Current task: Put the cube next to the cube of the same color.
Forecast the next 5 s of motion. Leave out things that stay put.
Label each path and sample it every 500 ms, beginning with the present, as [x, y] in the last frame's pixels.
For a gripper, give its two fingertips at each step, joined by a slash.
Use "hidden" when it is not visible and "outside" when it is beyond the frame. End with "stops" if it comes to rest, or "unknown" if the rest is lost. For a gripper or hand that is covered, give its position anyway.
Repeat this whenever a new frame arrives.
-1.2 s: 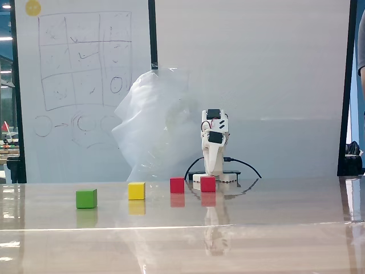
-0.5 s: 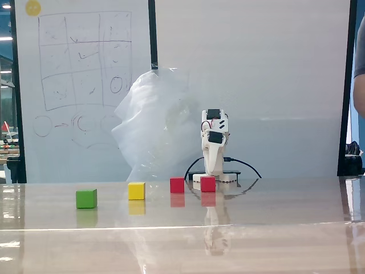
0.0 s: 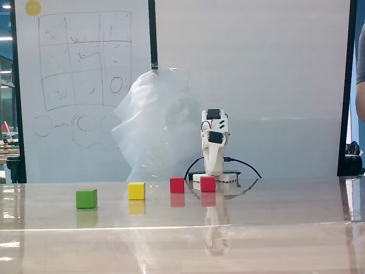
red cube: [208, 184] [208, 184] [208, 184] [208, 184] [208, 184] [208, 184] [205, 178] [190, 154] [167, 163] [155, 178] [154, 186]
white robot gripper: [210, 174]/[209, 173] [210, 156]/[209, 155] [212, 163]/[211, 163] [215, 171]/[213, 171] [214, 178]/[212, 178] [211, 183]/[210, 182] [208, 177]/[207, 177] [193, 153]/[192, 154] [168, 162]/[169, 162] [156, 177]/[157, 176] [154, 185]/[157, 184]

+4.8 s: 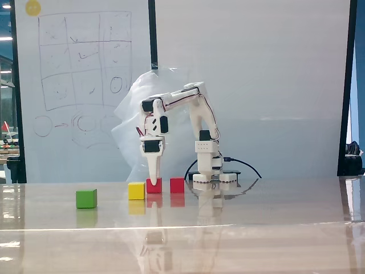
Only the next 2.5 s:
white robot gripper: [154, 184]/[156, 183] [155, 187]/[157, 184] [158, 172]/[161, 169] [195, 152]/[195, 152] [211, 154]/[209, 154] [211, 168]/[210, 167]

